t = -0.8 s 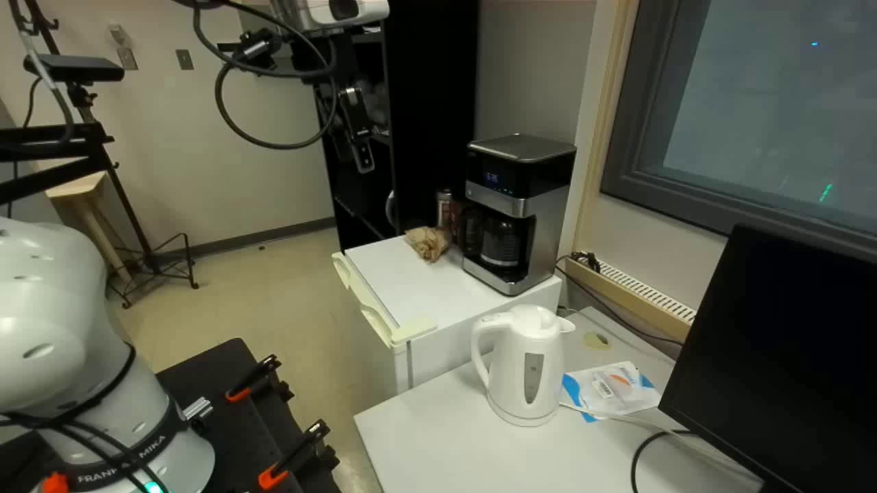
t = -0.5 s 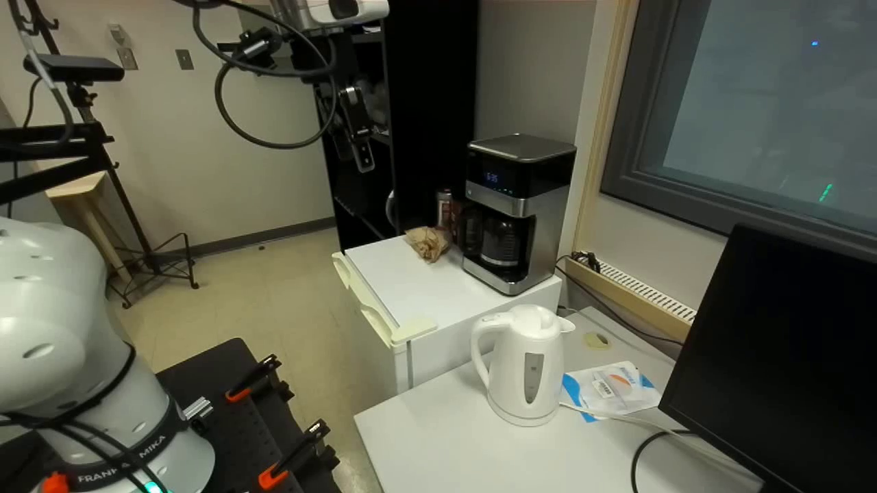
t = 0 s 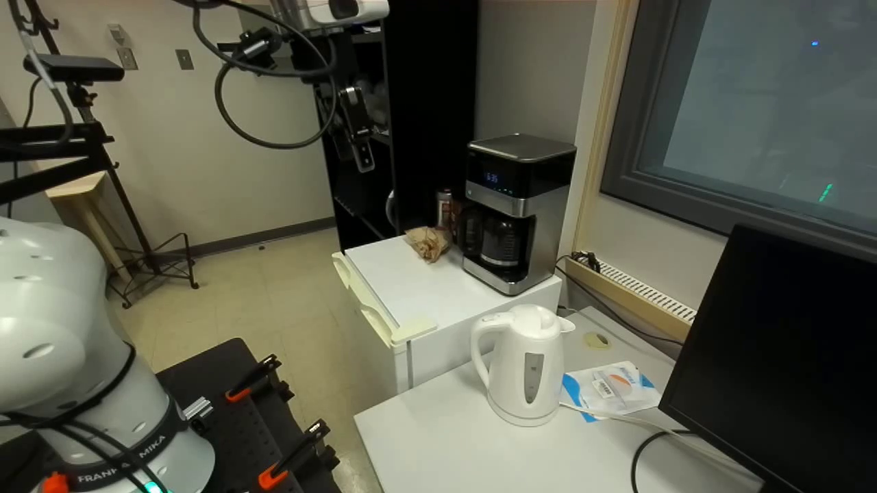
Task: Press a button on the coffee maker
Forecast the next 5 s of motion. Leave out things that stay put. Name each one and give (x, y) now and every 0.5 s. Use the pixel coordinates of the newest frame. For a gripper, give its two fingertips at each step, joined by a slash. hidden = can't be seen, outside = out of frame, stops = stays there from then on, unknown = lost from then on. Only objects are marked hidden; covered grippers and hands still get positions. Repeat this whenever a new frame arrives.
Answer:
gripper: (370, 169)/(352, 161) (390, 179)/(369, 171) (426, 188)/(401, 185) (451, 204)/(435, 204) (465, 206)/(464, 206) (481, 207)/(481, 207) (494, 202)/(494, 202) (502, 200)/(501, 200) (502, 200)/(502, 200) (498, 195)/(498, 195) (475, 194)/(475, 194)

